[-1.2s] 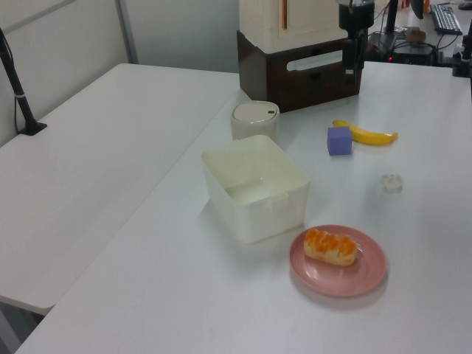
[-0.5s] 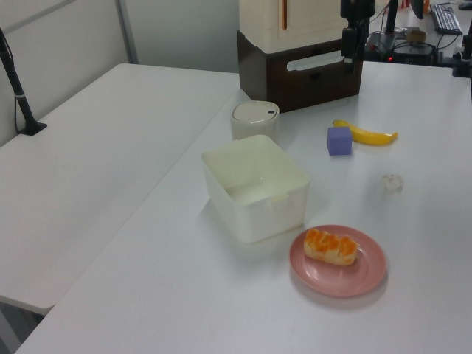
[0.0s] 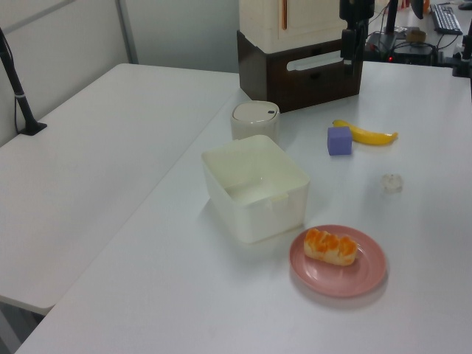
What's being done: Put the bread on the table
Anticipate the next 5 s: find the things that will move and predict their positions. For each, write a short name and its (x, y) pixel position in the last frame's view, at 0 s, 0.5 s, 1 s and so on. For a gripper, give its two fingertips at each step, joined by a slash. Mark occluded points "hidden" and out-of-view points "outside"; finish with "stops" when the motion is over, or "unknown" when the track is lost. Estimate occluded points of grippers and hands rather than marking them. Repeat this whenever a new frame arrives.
bread roll with orange topping: (330, 247) (330, 247) (330, 247) (330, 247) (330, 247) (330, 247) (330, 247) (330, 251) (348, 206) (339, 170) (345, 170)
gripper: (358, 59)/(349, 72) (358, 61)/(349, 74) (349, 66)/(339, 79) (345, 69)/(335, 82) (341, 109)/(333, 127) (331, 174)/(324, 197) (330, 218)/(324, 245) (328, 246)/(325, 261) (346, 206)/(346, 211) (337, 163)/(336, 166) (334, 140)/(329, 156)

